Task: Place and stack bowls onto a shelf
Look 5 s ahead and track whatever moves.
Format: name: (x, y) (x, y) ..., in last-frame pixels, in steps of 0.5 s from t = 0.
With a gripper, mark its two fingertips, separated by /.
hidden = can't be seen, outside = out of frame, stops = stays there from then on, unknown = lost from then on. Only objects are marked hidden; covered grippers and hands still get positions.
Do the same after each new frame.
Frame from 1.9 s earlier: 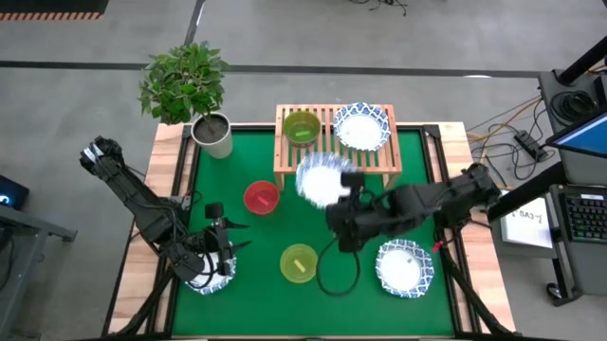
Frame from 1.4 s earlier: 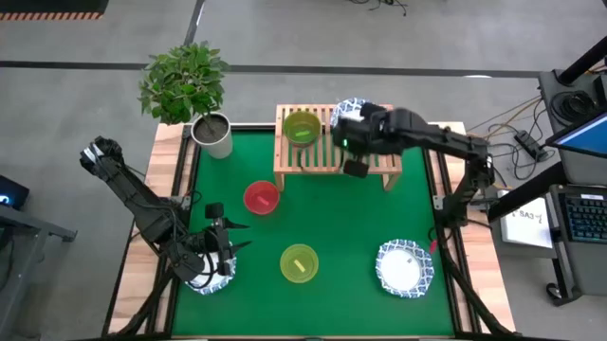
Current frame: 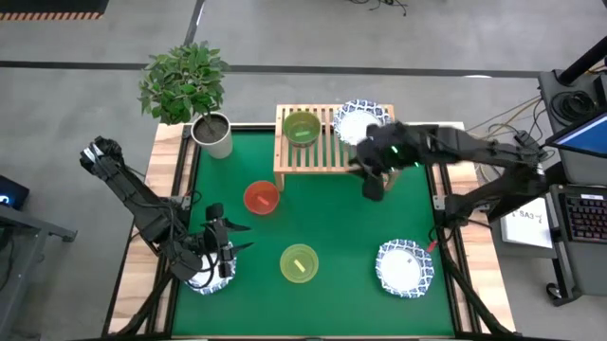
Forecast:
blue-rimmed paper bowl: (207, 265) (207, 265) (207, 265) (206, 264) (208, 262) (218, 261) (241, 251) (310, 207) (343, 158) (362, 116) (363, 120)
robot's left gripper: (252, 229)/(254, 242) (253, 231)/(256, 242) (254, 271)/(260, 275) (223, 278)/(233, 282) (228, 276)/(238, 281) (226, 274)/(233, 278) (245, 275)/(246, 276) (302, 234)/(302, 234) (338, 169)/(338, 169) (352, 140)/(352, 140) (354, 128)/(354, 131)
robot's right gripper: (345, 171)/(346, 165) (340, 213)/(339, 209) (345, 211)/(345, 207) (347, 210)/(346, 207) (348, 210)/(347, 206) (348, 210)/(347, 207) (356, 227)/(355, 223) (378, 259)/(376, 256) (386, 265)/(384, 261) stops

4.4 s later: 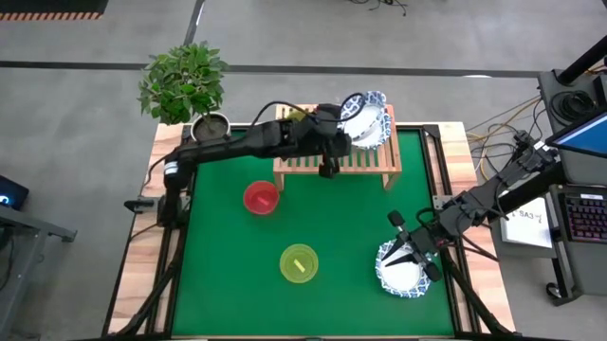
robot's left gripper: (350, 141)/(350, 141) (354, 130)/(354, 132) (354, 125)/(355, 135) (353, 124)/(354, 136) (354, 125)/(355, 127) (354, 134)/(354, 134) (353, 139)/(353, 139) (349, 135)/(349, 135) (362, 139)/(362, 139) (355, 140)/(355, 140) (348, 192)/(348, 192)
robot's right gripper: (385, 265)/(383, 262) (385, 265)/(383, 262) (385, 265)/(383, 262) (385, 265)/(383, 262) (385, 265)/(383, 262) (385, 265)/(383, 261) (384, 263)/(382, 260) (384, 263)/(382, 260) (384, 263)/(382, 260) (383, 262)/(381, 258) (380, 245)/(379, 243)

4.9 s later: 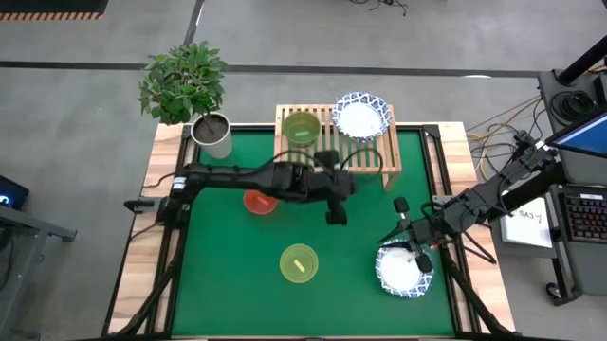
robot's left gripper: (350, 183)/(350, 183) (337, 200)/(337, 200) (319, 214)/(319, 214) (293, 214)/(293, 214) (292, 213)/(292, 213) (292, 213)/(292, 213) (291, 213)/(291, 213) (278, 218)/(278, 218) (259, 217)/(259, 218) (258, 207)/(259, 217) (258, 208)/(259, 214)
robot's right gripper: (379, 246)/(378, 243) (382, 242)/(381, 242) (382, 242)/(381, 241) (373, 211)/(373, 210) (370, 177)/(370, 176) (372, 140)/(372, 140) (370, 135)/(371, 134) (370, 138)/(371, 138) (365, 167)/(365, 167) (359, 183)/(359, 183) (358, 183)/(358, 182)

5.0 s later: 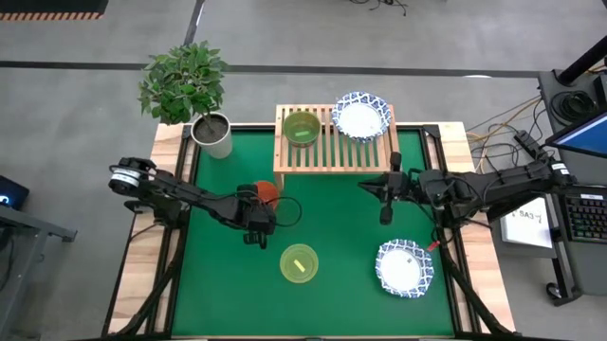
red plastic bowl: (261, 197) (267, 214) (289, 183) (298, 130) (300, 123) (302, 127) stops
robot's left gripper: (258, 208)/(259, 214) (269, 232)/(269, 232) (295, 213)/(295, 213) (299, 141)/(299, 141) (302, 137)/(302, 137) (302, 135)/(303, 142) (299, 189)/(299, 197) (287, 251)/(284, 258) (280, 254)/(280, 258) (261, 227)/(261, 230) (259, 225)/(258, 228)
robot's right gripper: (358, 183)/(358, 182) (359, 180)/(359, 179) (359, 180)/(359, 179) (359, 180)/(359, 180) (359, 181)/(359, 180) (359, 181)/(359, 180) (358, 184)/(358, 184) (346, 219)/(346, 218) (346, 238)/(346, 238) (366, 261)/(366, 260) (369, 276)/(378, 268)

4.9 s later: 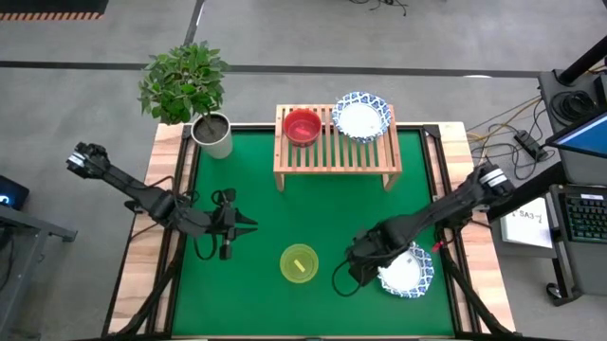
blue-rimmed paper bowl: (404, 268) (406, 269) (402, 275) (352, 252) (331, 184) (355, 112) (361, 110) stops
robot's left gripper: (258, 225)/(258, 228) (259, 225)/(259, 229) (259, 225)/(259, 229) (260, 223)/(260, 227) (261, 223)/(261, 227) (261, 223)/(261, 227) (261, 223)/(261, 227) (262, 225)/(262, 228) (276, 242)/(277, 245) (290, 248)/(291, 253) (292, 242)/(293, 249)
robot's right gripper: (369, 273)/(376, 266) (375, 278)/(383, 271) (376, 281)/(376, 281) (353, 292)/(353, 292) (336, 207)/(336, 207) (354, 120)/(354, 120) (359, 115)/(361, 110) (353, 132)/(358, 122) (350, 203)/(350, 191) (354, 246)/(352, 235) (367, 237)/(365, 227)

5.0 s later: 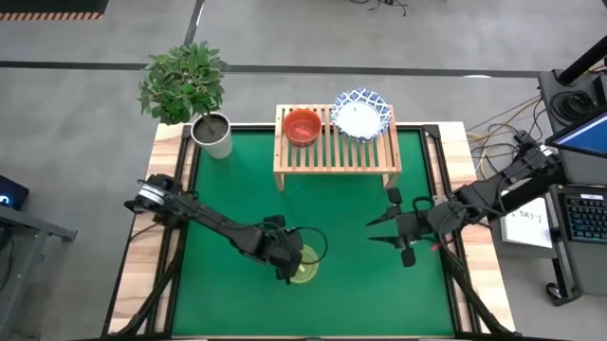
translucent yellow bowl: (299, 263) (296, 269) (300, 214) (297, 114) (297, 112) (300, 119) (301, 121) (301, 121) (301, 122) stops
robot's left gripper: (292, 242)/(293, 249) (294, 250)/(294, 250) (303, 196)/(303, 196) (285, 95)/(285, 95) (288, 98)/(288, 98) (291, 104)/(291, 105) (290, 105)/(294, 111) (289, 108)/(289, 108) (286, 110)/(286, 110) (293, 122)/(293, 122) (298, 224)/(298, 224)
robot's right gripper: (367, 237)/(365, 227) (371, 236)/(369, 225) (371, 239)/(369, 228) (370, 240)/(368, 230) (370, 240)/(368, 230) (370, 240)/(368, 230) (370, 240)/(368, 230) (370, 240)/(368, 229) (370, 240)/(368, 229) (370, 240)/(368, 230) (380, 233)/(377, 222)

